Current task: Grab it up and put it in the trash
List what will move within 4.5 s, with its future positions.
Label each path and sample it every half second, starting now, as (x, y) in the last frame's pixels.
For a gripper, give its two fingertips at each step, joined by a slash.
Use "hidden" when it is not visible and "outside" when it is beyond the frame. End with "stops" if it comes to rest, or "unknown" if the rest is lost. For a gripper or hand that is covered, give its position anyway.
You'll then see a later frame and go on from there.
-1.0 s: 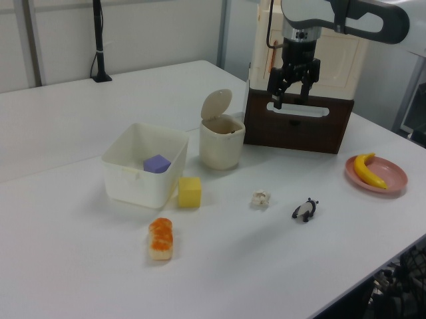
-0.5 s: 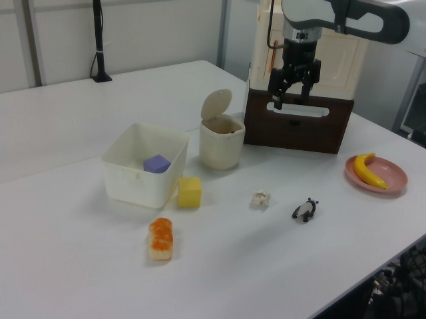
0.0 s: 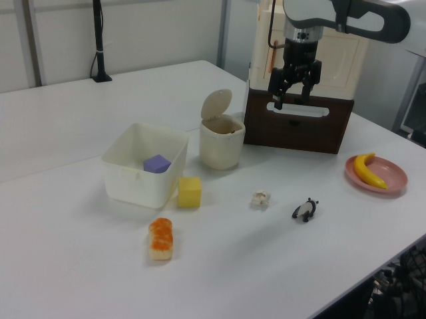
crumpled white paper ball: (261, 199) (261, 199) (261, 199) (261, 199) (259, 192) (253, 173) (243, 136) (226, 103) hidden hidden
gripper: (304, 101)/(279, 108) (300, 110)/(276, 117) (290, 141)/(267, 149) (278, 172)/(257, 181) (268, 197)/(247, 206) (257, 197)/(251, 199) (243, 137)/(236, 139) (226, 99)/(215, 101) (235, 98)/(212, 103) (259, 114)/(236, 121)

